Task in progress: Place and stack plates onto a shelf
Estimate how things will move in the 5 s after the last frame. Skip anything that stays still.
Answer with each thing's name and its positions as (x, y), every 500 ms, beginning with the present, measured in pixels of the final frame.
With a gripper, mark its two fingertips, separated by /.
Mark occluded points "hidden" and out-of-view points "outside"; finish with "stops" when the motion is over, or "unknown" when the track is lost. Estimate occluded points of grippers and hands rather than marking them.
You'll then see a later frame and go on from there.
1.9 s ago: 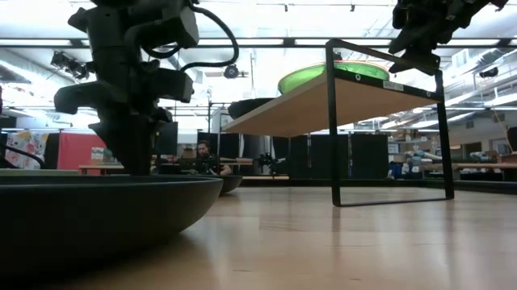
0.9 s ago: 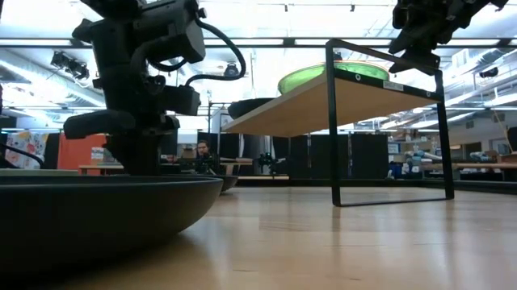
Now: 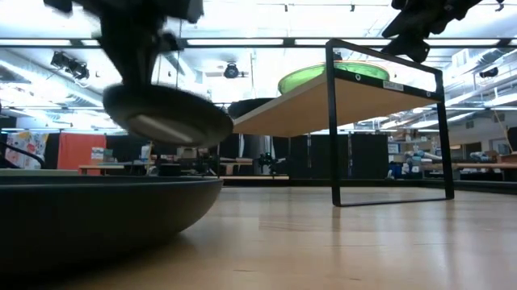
black plate with tape strip: (168, 116) (209, 31) (241, 18) (252, 40) (258, 66) (263, 87) (263, 89) (264, 99) (264, 105) stops
robot's left gripper: (143, 100)/(141, 99) outside outside (255, 22)/(255, 21) (263, 61)/(263, 61) (264, 79)/(264, 79) (264, 80)/(263, 80) (265, 79)/(265, 80) (265, 79)/(265, 80) (265, 71)/(265, 72) (230, 29)/(226, 21)

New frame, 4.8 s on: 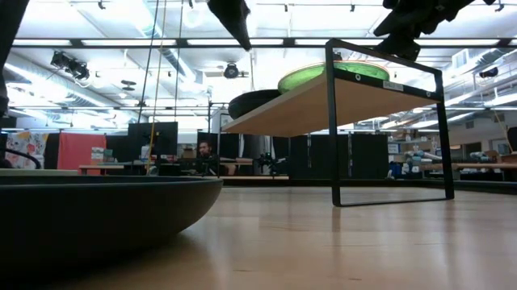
deep black plate: (79, 224) (79, 224) (79, 224) (79, 224) (79, 224) (79, 224) (79, 224) (78, 223) (78, 214) (83, 166) (93, 201)
robot's left gripper: (249, 49)/(246, 45) outside outside outside (53, 71)/(30, 31) (22, 168)/(11, 142) (44, 168)/(40, 136) (32, 190)/(25, 164) (46, 185)/(42, 160) (27, 213)/(18, 192) (24, 210)/(18, 198)
robot's right gripper: (375, 35)/(371, 55) (379, 27)/(373, 48) (383, 6)/(375, 31) outside outside outside/(365, 11) stops

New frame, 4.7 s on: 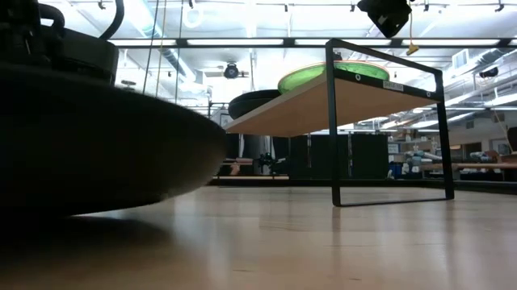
deep black plate: (85, 147) (95, 220) (94, 225) stops
translucent blue plate: hidden hidden hidden (88, 180) (109, 77) (186, 5) (240, 10) (267, 32) (272, 40) (273, 36) (273, 36)
robot's left gripper: (26, 212)/(18, 193) (17, 210)/(13, 201) (12, 207)/(12, 206) (16, 186)/(15, 185) (53, 109)/(53, 107) (153, 45)/(154, 43) (207, 33)/(207, 32) (225, 63)/(226, 61) (233, 56)/(233, 55) (234, 50)/(235, 49) (234, 50)/(235, 49)
robot's right gripper: outside/(362, 10) outside/(362, 10) outside/(362, 10) outside/(361, 10) outside/(361, 10) outside/(361, 10) outside/(352, 8) outside/(324, 10) outside/(320, 21) (308, 14)/(313, 33) (307, 14)/(310, 26)

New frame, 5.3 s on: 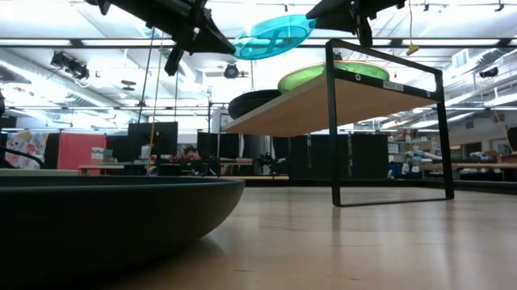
translucent blue plate: (274, 37) (275, 35) (276, 34) (276, 29) (283, 25) (317, 18) (326, 29) (328, 44) (330, 60) (333, 58) (331, 75)
robot's left gripper: (234, 50)/(235, 48) (235, 46)/(236, 45) (236, 44)/(237, 43) (237, 47)/(243, 33) stops
robot's right gripper: (308, 19)/(311, 27) (309, 22)/(310, 25) (311, 26)/(311, 27) (311, 27)/(311, 28) (315, 30)/(316, 30) (343, 31)/(343, 32) (351, 54)/(351, 54) (348, 65)/(348, 65) (349, 71)/(350, 72) (352, 73)/(353, 73) (351, 70)/(353, 76)

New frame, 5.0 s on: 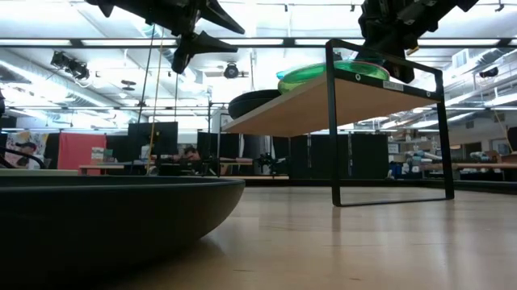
robot's left gripper: (237, 48)/(244, 31) (234, 56)/(240, 40) (232, 59)/(239, 43) (217, 81)/(221, 69) (146, 128)/(143, 123) (89, 139)/(77, 136) (78, 137)/(60, 134) (72, 157)/(54, 157) (66, 170)/(48, 172) (50, 185)/(33, 188) (45, 184)/(40, 185)
robot's right gripper: (351, 70)/(353, 76) (350, 68)/(354, 79) (353, 82)/(359, 89) (354, 80)/(359, 89) (354, 80)/(359, 89) (357, 82)/(362, 91) (365, 85)/(369, 93) (380, 54)/(379, 64) (392, 61)/(389, 71) (396, 66)/(393, 76) (397, 63)/(393, 74)

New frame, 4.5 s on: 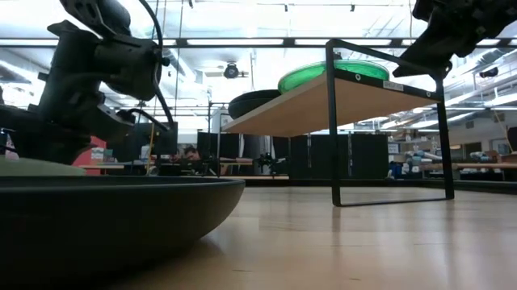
pale green plate: (27, 176) (31, 180) (41, 126) (53, 57) (134, 37) (233, 30) (251, 32) (254, 40) (264, 34) (268, 35) (271, 36)
robot's left gripper: (50, 185)/(33, 188) (45, 184)/(40, 185) (46, 150)/(44, 150) (79, 85)/(77, 84) (144, 33)/(144, 32) (198, 41)/(199, 40) (210, 42)/(211, 42) (209, 44)/(210, 43) (219, 38)/(220, 38) (223, 35)/(224, 34) (225, 33)/(230, 29)
robot's right gripper: (396, 66)/(393, 76) (397, 63)/(393, 74) (395, 59)/(391, 71) (395, 60)/(391, 72) (389, 51)/(386, 64) (355, 8)/(353, 26) (326, 1)/(327, 20) (315, 13)/(319, 27) (313, 27)/(319, 38) (317, 40)/(319, 43) (318, 46)/(319, 47)

